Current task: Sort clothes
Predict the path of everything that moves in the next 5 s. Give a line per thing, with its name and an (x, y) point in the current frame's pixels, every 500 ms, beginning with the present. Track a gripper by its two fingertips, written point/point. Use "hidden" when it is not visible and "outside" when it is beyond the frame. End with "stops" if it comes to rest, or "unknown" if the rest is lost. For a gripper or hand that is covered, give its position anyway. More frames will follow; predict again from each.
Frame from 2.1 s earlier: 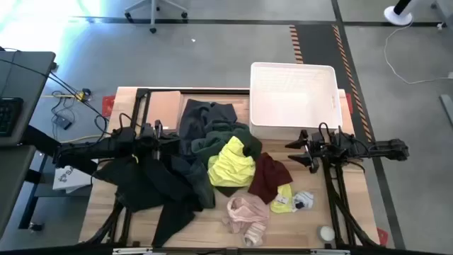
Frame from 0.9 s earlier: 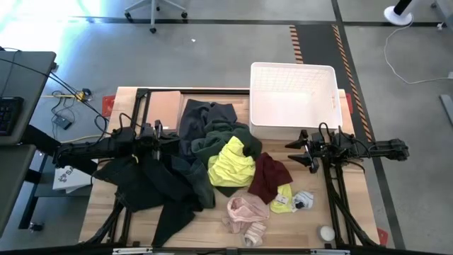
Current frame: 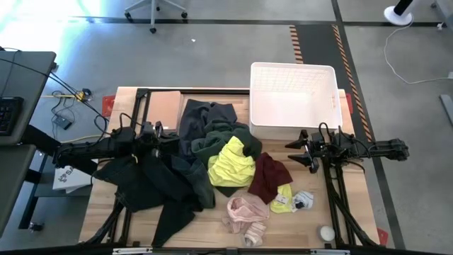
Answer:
robot's left gripper: (180, 140)/(180, 140) (175, 131)/(175, 131) (191, 117)/(191, 117) (212, 132)/(212, 132) (224, 153)/(224, 153) (215, 163)/(215, 163) (200, 180)/(200, 180) (231, 168)/(231, 168) (266, 174)/(265, 179) (265, 172)/(262, 180) (263, 173)/(262, 176)

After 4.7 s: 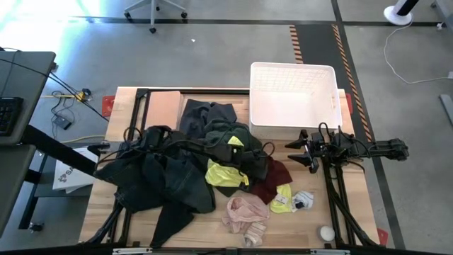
maroon garment: (269, 177) (269, 174) (272, 169) (274, 114) (271, 90) (265, 108) stops
robot's left gripper: (263, 173)/(261, 180) (261, 167)/(261, 167) (271, 156)/(271, 156) (271, 75)/(271, 75) (268, 77)/(269, 79) (269, 101)/(269, 108) (251, 158)/(250, 162) (238, 171)/(238, 174) (226, 174)/(225, 177) (248, 193)/(247, 196) (245, 194)/(243, 200)

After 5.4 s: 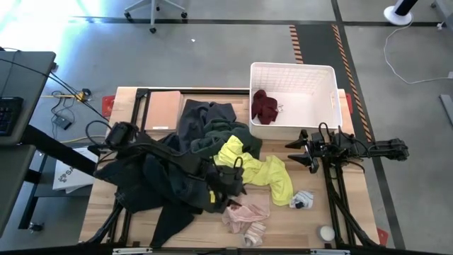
pink garment: (246, 212) (246, 212) (246, 211) (249, 207) (262, 187) (277, 129) (278, 89) (270, 110) stops
robot's left gripper: (246, 194)/(241, 205) (249, 199)/(244, 209) (246, 199)/(241, 207) (246, 196)/(245, 196) (261, 178)/(261, 179) (280, 96)/(280, 97) (272, 78)/(272, 80) (274, 88)/(275, 94) (261, 109)/(261, 114) (245, 147)/(245, 150) (216, 147)/(217, 149)

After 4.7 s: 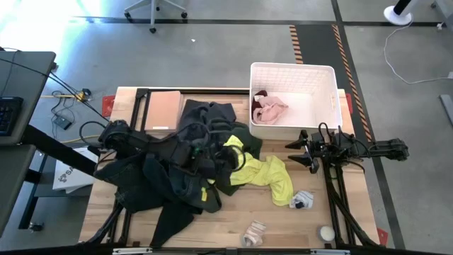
pink striped socks: (254, 234) (254, 234) (254, 234) (254, 234) (254, 234) (254, 234) (254, 234) (254, 234) (256, 226) (259, 213) (264, 156)
robot's left gripper: (236, 150)/(236, 152) (210, 148)/(211, 150) (219, 149)/(220, 152) (243, 163)/(243, 170) (247, 168)/(247, 175) (240, 172)/(240, 179) (254, 201)/(252, 207) (263, 219)/(259, 229) (257, 220)/(255, 230) (260, 212)/(260, 213) (283, 146)/(283, 147)

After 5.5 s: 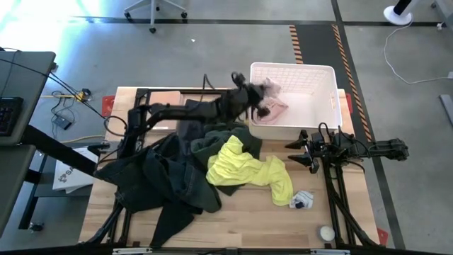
pink striped socks: (269, 89) (268, 89) (268, 103) (268, 106) stops
robot's left gripper: (266, 85)/(266, 85) (264, 81)/(267, 85) (269, 81)/(274, 90) (282, 137)/(283, 147) (287, 182)/(288, 191) (271, 177)/(274, 186) (244, 164)/(248, 172) (242, 162)/(247, 170) stops
robot's right gripper: (288, 157)/(285, 147) (288, 157)/(285, 147) (288, 157)/(285, 147) (288, 157)/(285, 147) (288, 157)/(285, 147) (289, 155)/(286, 145) (299, 144)/(294, 136) (349, 156)/(335, 145) (330, 169)/(316, 159) (296, 182)/(295, 179) (307, 200)/(306, 197)

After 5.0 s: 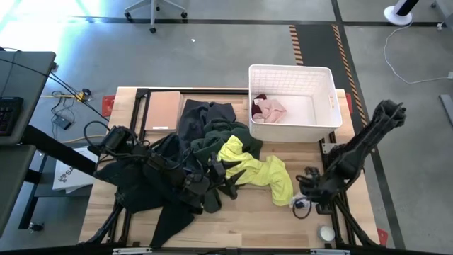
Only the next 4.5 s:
white and navy socks: (302, 200) (299, 200) (297, 202) (293, 137) (287, 96) (287, 98) (287, 111) stops
robot's left gripper: (242, 161)/(246, 169) (242, 161)/(246, 168) (243, 163)/(247, 170) (243, 166)/(247, 173) (243, 166)/(247, 174) (243, 166)/(247, 174) (243, 165)/(247, 173) (236, 161)/(241, 168) (219, 148)/(223, 154) (212, 145)/(216, 152)
robot's right gripper: (307, 200)/(306, 197) (302, 204)/(301, 196) (299, 205)/(299, 204) (288, 133)/(288, 132) (289, 94)/(289, 93) (287, 101)/(290, 96) (288, 103)/(291, 96) (286, 144)/(284, 134) (273, 188)/(270, 178) (270, 189)/(268, 179)

